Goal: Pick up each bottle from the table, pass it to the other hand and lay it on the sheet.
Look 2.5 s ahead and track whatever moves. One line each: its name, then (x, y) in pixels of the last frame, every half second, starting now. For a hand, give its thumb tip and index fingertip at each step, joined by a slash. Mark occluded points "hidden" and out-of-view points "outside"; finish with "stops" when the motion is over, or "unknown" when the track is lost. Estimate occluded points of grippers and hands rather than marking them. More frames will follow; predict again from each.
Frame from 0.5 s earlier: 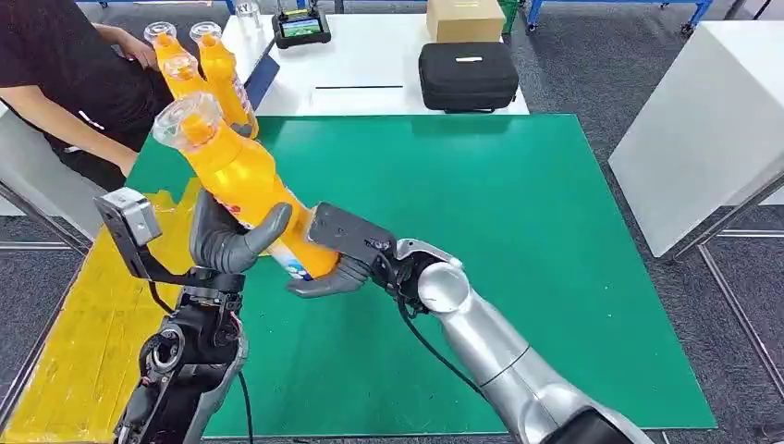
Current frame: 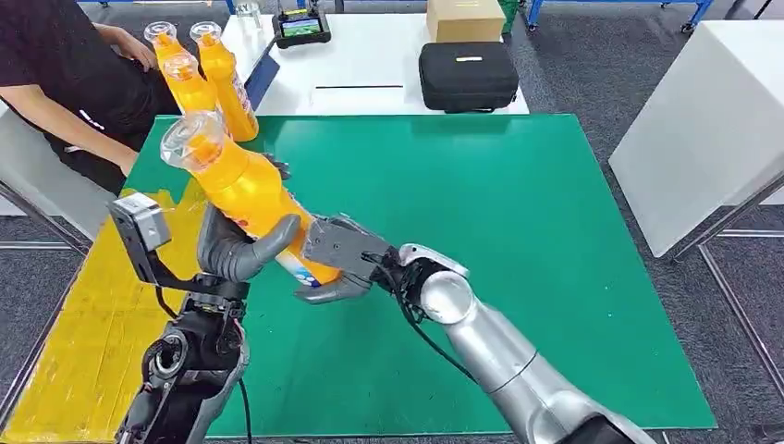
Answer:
orange soda bottle: (257, 207) (229, 208) (201, 209) (208, 223) (205, 241) (213, 256)
left robot hand: (294, 220)/(283, 168) (271, 221)/(244, 162) (247, 223)/(206, 156) (248, 254)/(224, 181) (241, 264)/(245, 209) (244, 275)/(256, 229)
right robot hand: (298, 294)/(306, 217) (338, 258)/(346, 188) (379, 222)/(386, 158) (526, 183)/(503, 96) (552, 190)/(514, 91) (560, 196)/(506, 96)
human hand on the left: (146, 159)/(145, 179) (138, 157)/(138, 177) (130, 155)/(132, 174) (146, 159)/(145, 179) stops

